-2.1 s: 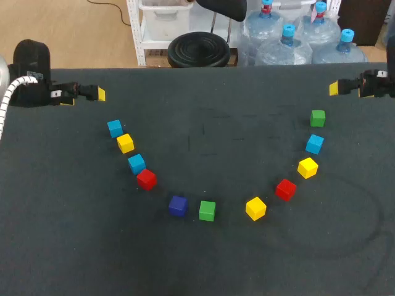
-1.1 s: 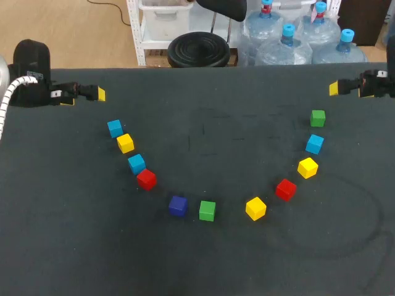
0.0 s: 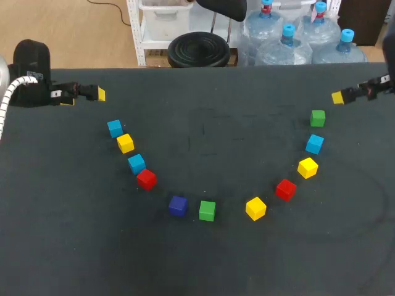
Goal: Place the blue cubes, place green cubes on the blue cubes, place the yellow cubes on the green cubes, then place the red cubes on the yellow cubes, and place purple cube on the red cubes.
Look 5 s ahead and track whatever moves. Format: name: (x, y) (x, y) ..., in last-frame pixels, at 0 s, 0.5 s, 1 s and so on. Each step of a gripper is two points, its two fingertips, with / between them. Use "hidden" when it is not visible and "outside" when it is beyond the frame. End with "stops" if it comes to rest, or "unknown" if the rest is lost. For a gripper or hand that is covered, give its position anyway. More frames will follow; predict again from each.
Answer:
robot's left gripper: (72, 101)/(101, 97) (73, 97)/(101, 103) (81, 101)/(97, 122) (98, 111)/(99, 141) (113, 119)/(98, 150) (129, 133)/(98, 156) (145, 140)/(111, 158) (155, 146)/(123, 165) (153, 155)/(125, 172) (149, 158)/(128, 171) (145, 160)/(131, 168)

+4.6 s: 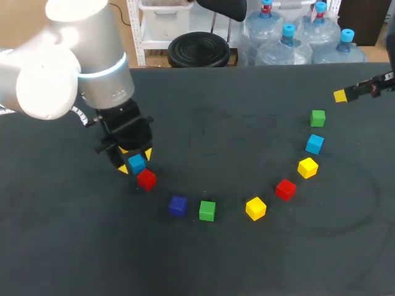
light blue cube: (137, 164) (138, 162) (142, 156) (157, 135) (169, 130) (182, 133) (195, 136) (203, 139) (207, 143) (207, 145) (207, 147)
robot's left gripper: (147, 158)/(128, 170) (145, 160)/(132, 168) (148, 148)/(139, 156) (159, 120)/(156, 129) (170, 124)/(170, 133) (186, 127)/(186, 136) (197, 130)/(198, 139) (205, 134)/(206, 143) (208, 137)/(209, 146) stops

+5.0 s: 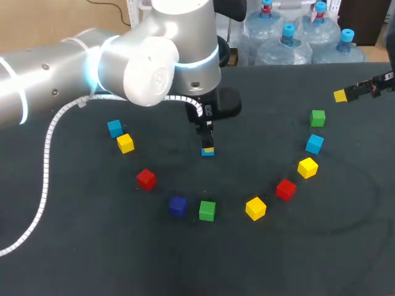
robot's left gripper: (209, 140)/(209, 149) (207, 138)/(208, 147) (209, 139)/(209, 147) (209, 132)/(209, 153) (204, 117)/(202, 142) (171, 107)/(154, 130) (148, 99)/(124, 118) (125, 100)/(97, 116) (121, 109)/(91, 125) (125, 117)/(96, 134) (128, 120)/(99, 134)

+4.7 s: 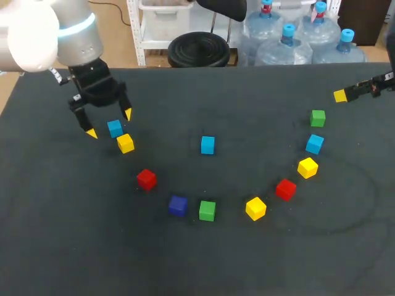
light blue cube: (115, 129) (116, 128) (116, 128) (118, 124) (129, 109) (143, 100) (153, 105) (161, 113) (166, 129) (172, 136) (179, 140)
robot's left gripper: (127, 119)/(98, 135) (128, 120)/(103, 132) (123, 123)/(111, 130) (120, 121)/(111, 126) (131, 100)/(125, 108) (146, 93)/(143, 101) (152, 98)/(150, 106) (159, 108)/(159, 116) (165, 124)/(164, 134) (176, 136)/(175, 145) (182, 134)/(181, 144)

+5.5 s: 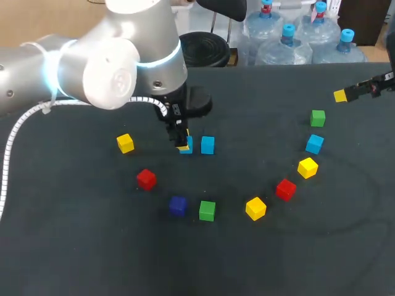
robot's left gripper: (186, 138)/(185, 147) (187, 139)/(186, 148) (188, 138)/(187, 147) (189, 138)/(189, 147) (188, 138)/(188, 147) (189, 139)/(188, 148) (188, 134)/(188, 155) (189, 138)/(188, 151) (188, 140)/(188, 151) (188, 132)/(188, 154) (180, 105)/(186, 129)

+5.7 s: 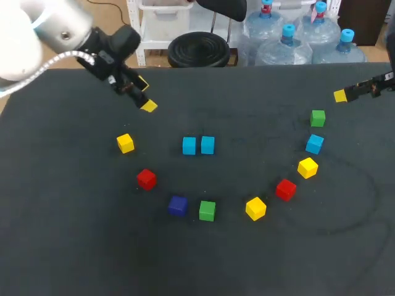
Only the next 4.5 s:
robot's left gripper: (144, 88)/(151, 108) (122, 92)/(128, 115) (112, 95)/(120, 118) stops
robot's right gripper: (338, 98)/(360, 89) (338, 98)/(360, 89) (338, 98)/(360, 89) (337, 99)/(359, 90) (334, 122)/(351, 103) (335, 132)/(346, 106) (324, 146)/(339, 121) (320, 150)/(333, 126) (315, 154)/(328, 131) (317, 149)/(323, 138)

